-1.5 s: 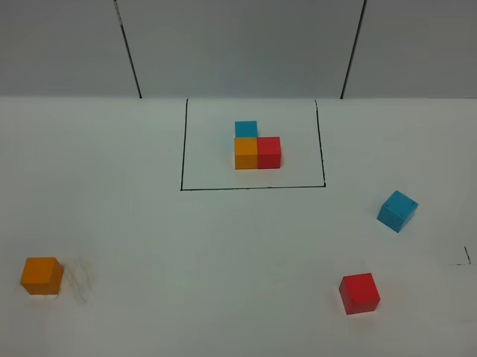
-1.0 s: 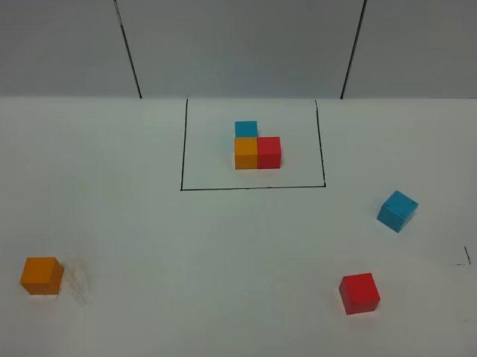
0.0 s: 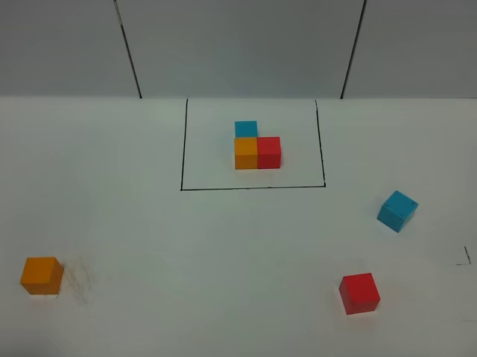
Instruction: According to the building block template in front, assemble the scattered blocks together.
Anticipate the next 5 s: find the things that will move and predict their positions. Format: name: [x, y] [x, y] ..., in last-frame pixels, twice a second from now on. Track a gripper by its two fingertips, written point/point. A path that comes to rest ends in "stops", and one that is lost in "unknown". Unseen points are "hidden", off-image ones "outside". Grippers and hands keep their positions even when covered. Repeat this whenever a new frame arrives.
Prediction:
orange cube: [42, 276] [42, 276] [42, 276] [42, 276] [42, 276] [63, 268] [121, 247] [161, 247] [194, 253] [228, 259] [237, 262]
left gripper: outside outside outside [57, 266]/[0, 274] [63, 275]/[8, 282] [84, 274]/[39, 275] [132, 256]/[108, 242] [168, 258]/[154, 238] [200, 267]/[191, 243] [231, 276]/[229, 248] [239, 280]/[239, 251]

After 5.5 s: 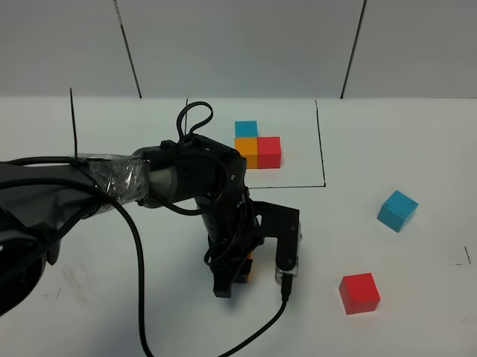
left gripper: [240, 281]/[239, 251] [241, 284]/[241, 246] [228, 251]/[243, 227] outside outside outside outside outside outside outside outside

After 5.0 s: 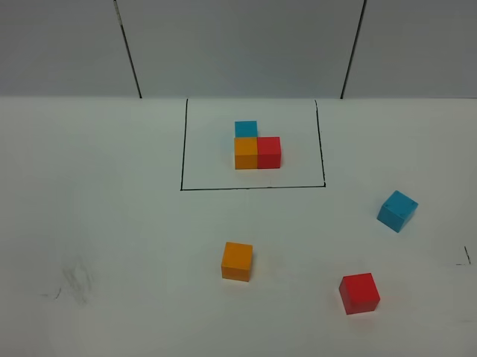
red cube: [359, 294] [359, 294] [359, 294] [359, 294] [359, 294] [359, 294] [361, 294] [364, 295] [355, 282] [309, 266] [290, 261]
right gripper: outside outside [440, 338]/[476, 316] [346, 288]/[400, 268] [342, 281]/[405, 272] [341, 287]/[403, 280] [344, 294]/[396, 287] [347, 299]/[388, 294] [341, 290]/[370, 274] [303, 279]/[314, 256] [288, 274]/[292, 249]

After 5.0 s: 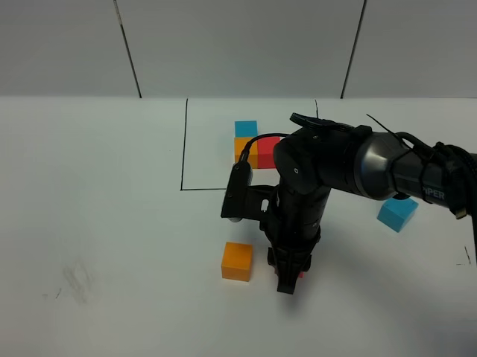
red cube: [290, 261] [284, 264] [278, 264] [271, 260] [267, 265] stops
right gripper: [288, 274]/[292, 249] [283, 277]/[286, 251] [277, 278]/[280, 252] [270, 274]/[272, 248] [266, 280]/[268, 253] [264, 283]/[267, 255] [267, 284]/[269, 254] [269, 279]/[275, 250] [272, 265]/[289, 241] [346, 254]/[369, 223] [381, 242]/[406, 210]

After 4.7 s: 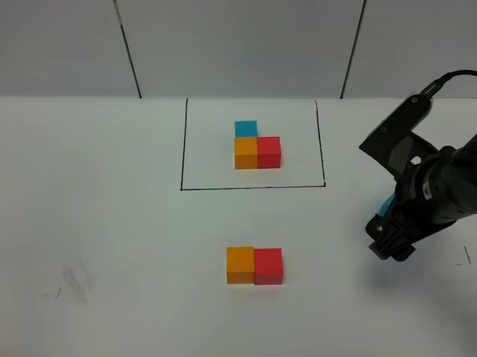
blue cube: [397, 211] [397, 211] [397, 211] [397, 211] [397, 211] [397, 211] [396, 212] [383, 190] [363, 155] [304, 181] [276, 186]
right gripper: [377, 250]/[402, 216] [384, 237]/[409, 206] [390, 224]/[415, 197] [394, 214]/[419, 190] [392, 215]/[417, 192] [386, 222]/[412, 198] [382, 227]/[406, 204] [369, 202]/[396, 185] [346, 160]/[382, 149] [286, 185]/[321, 183] [259, 188]/[294, 190]

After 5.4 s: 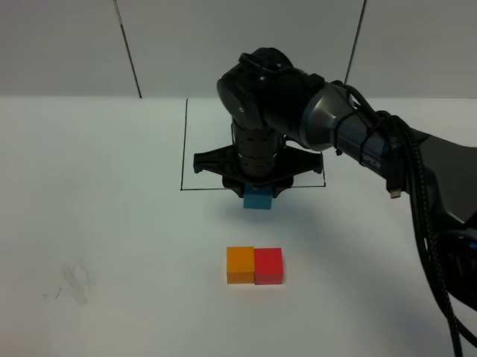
red cube: [268, 266] [268, 266] [268, 266] [268, 266] [268, 266] [268, 271] [268, 275] stops
blue cube: [258, 192] [244, 207] [241, 215] [241, 221] [240, 228] [243, 240] [242, 244] stops
right gripper: [242, 196]/[274, 196] [229, 212]/[261, 212] [225, 220]/[257, 220] [225, 225]/[256, 225] [224, 231]/[256, 231] [227, 242]/[259, 242] [227, 248]/[259, 249] [227, 252]/[259, 254] stops

